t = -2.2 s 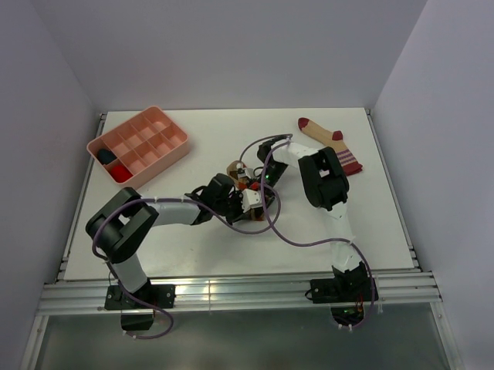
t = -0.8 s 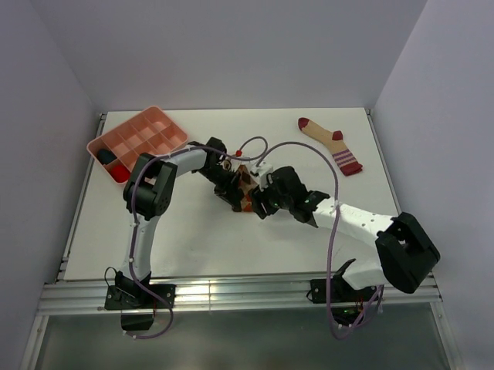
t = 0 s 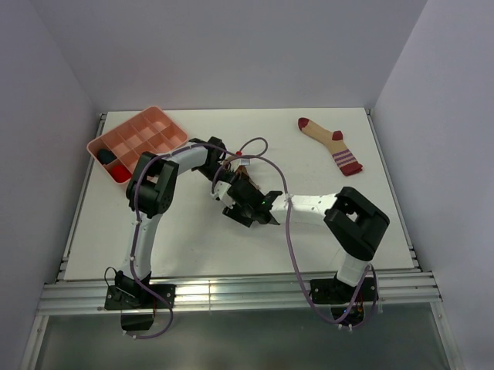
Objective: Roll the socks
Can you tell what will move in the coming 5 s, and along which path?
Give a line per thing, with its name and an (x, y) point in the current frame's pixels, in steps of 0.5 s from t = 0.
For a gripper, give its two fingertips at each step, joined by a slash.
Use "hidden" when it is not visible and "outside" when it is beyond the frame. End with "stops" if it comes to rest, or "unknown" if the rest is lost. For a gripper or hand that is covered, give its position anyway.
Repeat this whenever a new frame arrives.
brown argyle sock: (241, 186) (241, 186) (238, 186) (229, 189) (230, 191) (232, 196) (234, 198) (236, 199) stops
robot's left gripper: (237, 208)/(237, 208) (236, 209)/(236, 209) (231, 207)/(235, 208) (199, 169)/(210, 170) (188, 171)/(200, 176) (224, 198)/(231, 210) (232, 212)/(236, 224) (234, 214)/(236, 223) (234, 214)/(236, 222) (236, 215)/(237, 220) (238, 217)/(238, 217)
robot's right gripper: (242, 217)/(247, 206) (243, 215)/(248, 206) (243, 209)/(243, 209) (235, 213)/(235, 213) (236, 213)/(236, 213) (239, 219)/(239, 219) (242, 220)/(242, 220) (244, 220)/(244, 220) (244, 220)/(244, 220) (245, 219)/(245, 219) (245, 215)/(248, 213)

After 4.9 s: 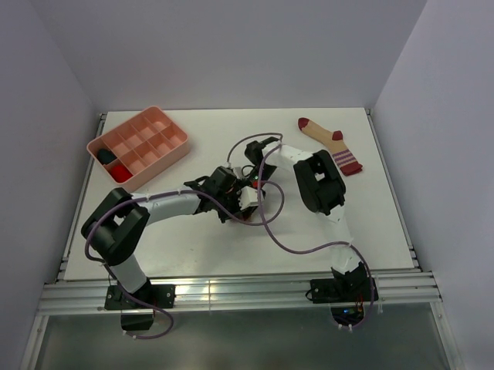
brown argyle sock: (239, 200) (240, 200) (239, 200) (232, 202) hidden hidden (225, 200) (223, 202) (222, 204) stops
robot's left gripper: (238, 217)/(238, 217) (237, 217)/(237, 217) (237, 214)/(237, 214) (232, 217)/(232, 217) (231, 217)/(231, 217) (230, 217)/(230, 217) (226, 212)/(228, 213) (212, 185)/(216, 186) (218, 186)/(222, 187) (224, 182)/(229, 183) (195, 123)/(206, 126)
robot's right gripper: (245, 217)/(247, 216) (264, 182)/(273, 180) (263, 196)/(274, 188) (240, 216)/(248, 203) (239, 227)/(244, 214) (238, 222)/(241, 214) (238, 219)/(238, 219) (233, 221)/(233, 219) (233, 225)/(234, 224) stops

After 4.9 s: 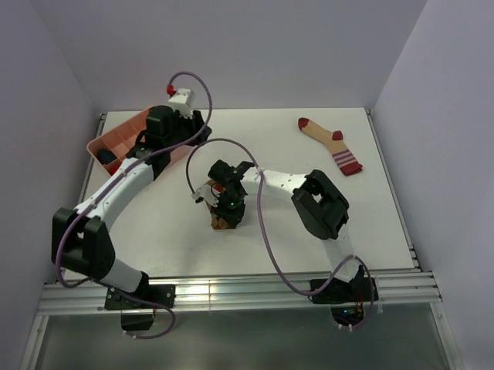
brown argyle sock: (220, 206) (219, 208) (221, 213) (226, 215) (228, 216) (230, 215) (230, 214) (230, 214) (230, 214) (239, 210) (245, 208)
robot's left gripper: (201, 128)/(212, 130) (182, 163)/(194, 171) (214, 222)/(220, 233) (219, 227)/(225, 239) (222, 228)/(227, 239) (227, 233)/(227, 233) (229, 231)/(229, 231) (229, 231)/(229, 231) (229, 231)/(229, 231) (235, 227)/(235, 227) (239, 221)/(239, 222)
robot's right gripper: (233, 227)/(233, 226) (232, 230)/(232, 228) (237, 231)/(237, 230) (238, 234)/(239, 233) (239, 234)/(239, 233) (242, 234)/(243, 233) (248, 208)/(253, 204) (231, 207)/(239, 201) (226, 206)/(227, 206) (243, 199)/(243, 199) (251, 195)/(251, 195)

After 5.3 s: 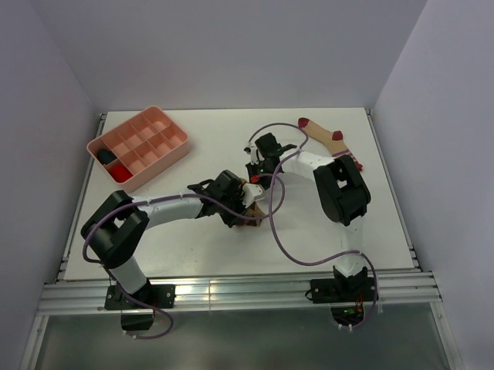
brown argyle sock: (248, 207) (256, 203) (258, 200) (256, 199) (253, 198) (251, 196) (249, 195) (248, 195) (246, 197) (244, 198) (237, 198)
robot's left gripper: (242, 222)/(242, 223) (250, 216)/(250, 217) (250, 214)/(250, 214) (248, 213)/(248, 213) (246, 214)/(247, 214) (244, 214)/(244, 214) (242, 215)/(242, 215) (239, 216)/(239, 216) (238, 216)/(238, 216) (234, 215)/(236, 215) (217, 182)/(225, 186)
robot's right gripper: (251, 195)/(251, 195) (261, 190)/(262, 190) (274, 182)/(285, 181) (266, 199)/(277, 195) (255, 217)/(265, 204) (255, 223)/(262, 207) (256, 220)/(262, 206) (254, 221)/(258, 206) (249, 222)/(251, 208) (248, 215)/(248, 215) (240, 214)/(240, 212)

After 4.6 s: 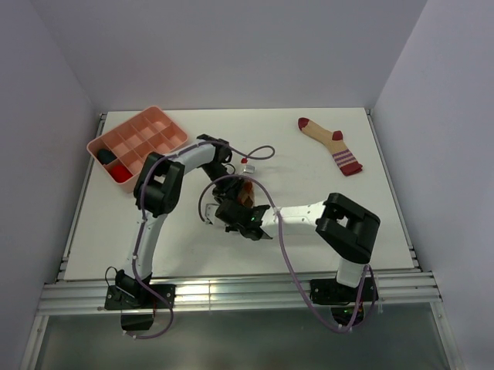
brown argyle sock: (243, 198) (236, 198) (230, 198) (229, 202) (231, 208) (232, 209) (234, 209) (239, 208) (238, 206) (234, 205) (230, 205)
robot's left gripper: (232, 213)/(235, 214) (211, 169)/(221, 174) (174, 137)/(190, 140) (199, 181)/(209, 195) (219, 210)/(224, 225) (223, 214)/(226, 228) (226, 217)/(227, 222) (234, 218)/(234, 219) (234, 214)/(234, 214) (231, 212)/(231, 212) (229, 213)/(229, 214)
robot's right gripper: (247, 215)/(247, 215) (239, 215)/(239, 213) (233, 215)/(233, 212) (232, 215)/(232, 214) (233, 220)/(234, 219) (234, 222)/(234, 221) (234, 222)/(235, 221) (243, 218)/(247, 213) (276, 182)/(289, 177) (249, 207)/(261, 194) (234, 219)/(240, 202)

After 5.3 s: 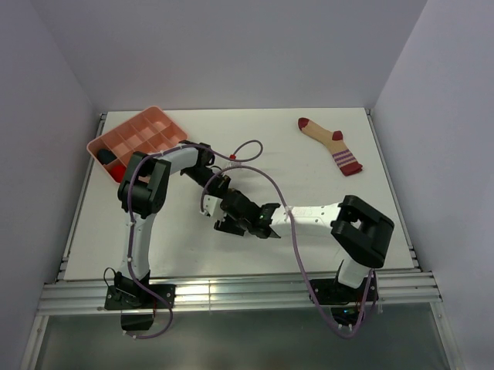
brown argyle sock: (228, 205) (228, 205) hidden (215, 211) (211, 218) (210, 221) stops
robot's left gripper: (229, 213)/(229, 213) (228, 214)/(228, 214) (222, 201)/(226, 205) (179, 152)/(194, 156) (151, 159)/(179, 167) (154, 172)/(181, 184) (110, 168)/(141, 170) (172, 193)/(188, 210) (200, 211)/(210, 229) (199, 217)/(207, 233) (207, 220)/(213, 237)
robot's right gripper: (232, 223)/(237, 207) (233, 219)/(234, 210) (231, 215)/(232, 213) (221, 221)/(221, 218) (218, 225)/(218, 222) (218, 228)/(218, 225) stops

